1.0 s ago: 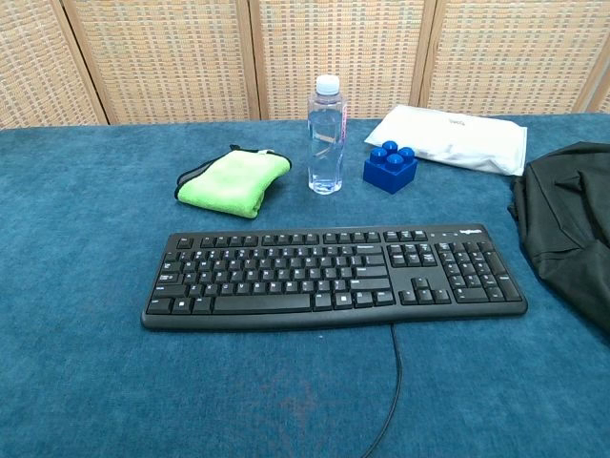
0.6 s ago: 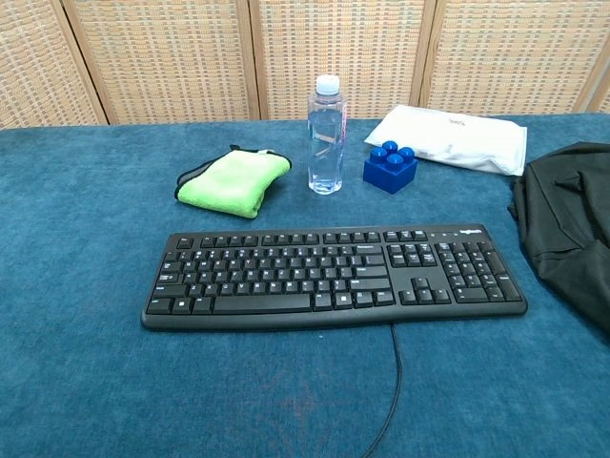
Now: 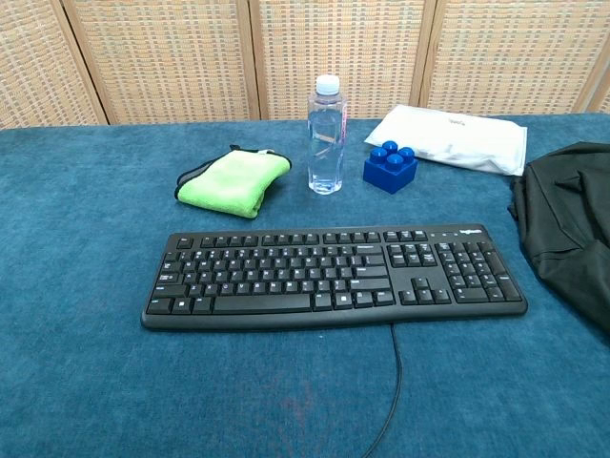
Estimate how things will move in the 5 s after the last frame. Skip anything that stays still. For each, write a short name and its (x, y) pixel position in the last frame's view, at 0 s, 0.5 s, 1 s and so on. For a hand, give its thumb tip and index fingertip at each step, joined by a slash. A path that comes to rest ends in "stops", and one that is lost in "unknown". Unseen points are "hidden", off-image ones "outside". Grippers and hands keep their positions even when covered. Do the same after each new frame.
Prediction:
robot hand: outside outside (608, 143)/(599, 89) (569, 201)/(519, 172) (536, 232)/(483, 212) (514, 239)/(466, 223) (503, 243)/(458, 226) (496, 248)/(453, 232) (491, 252)/(449, 238) (484, 257)/(443, 243) (484, 260)/(444, 246)

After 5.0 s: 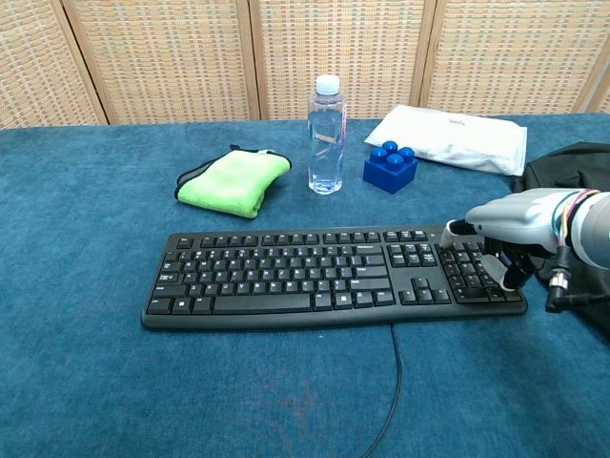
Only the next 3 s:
robot hand: (484, 260)/(444, 246) (484, 261)/(444, 247) (486, 236)/(447, 221) (547, 179)/(494, 120) (608, 143)/(600, 88) outside outside

